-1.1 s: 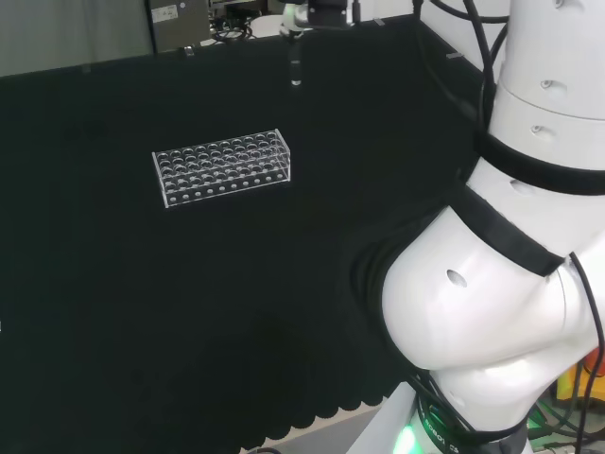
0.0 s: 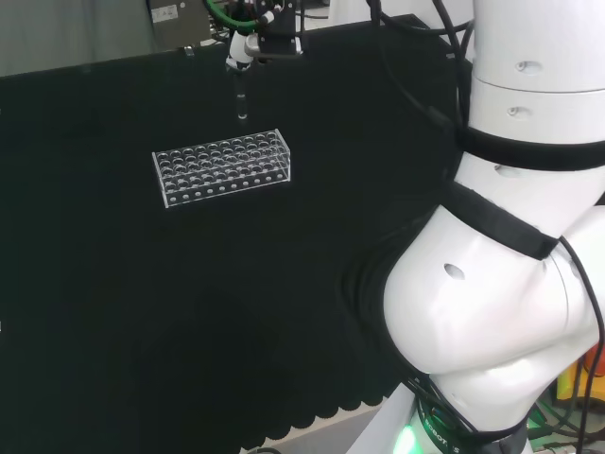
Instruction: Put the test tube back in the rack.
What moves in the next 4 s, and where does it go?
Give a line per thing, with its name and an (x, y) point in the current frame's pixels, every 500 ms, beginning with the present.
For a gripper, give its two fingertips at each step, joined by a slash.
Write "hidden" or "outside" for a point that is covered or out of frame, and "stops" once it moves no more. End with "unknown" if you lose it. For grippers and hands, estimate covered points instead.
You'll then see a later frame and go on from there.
clear glass test tube: (240, 93) (238, 106) (235, 120) (239, 130) (240, 131) (239, 135) (240, 145) (240, 155) (240, 163)
robot gripper: (234, 73)/(243, 69) (232, 87)/(240, 83) (229, 101)/(238, 97) (233, 110)/(242, 106) (235, 110)/(244, 106) (233, 113)/(242, 110) (235, 124)/(244, 120) (234, 134)/(243, 131) (233, 143)/(242, 139)

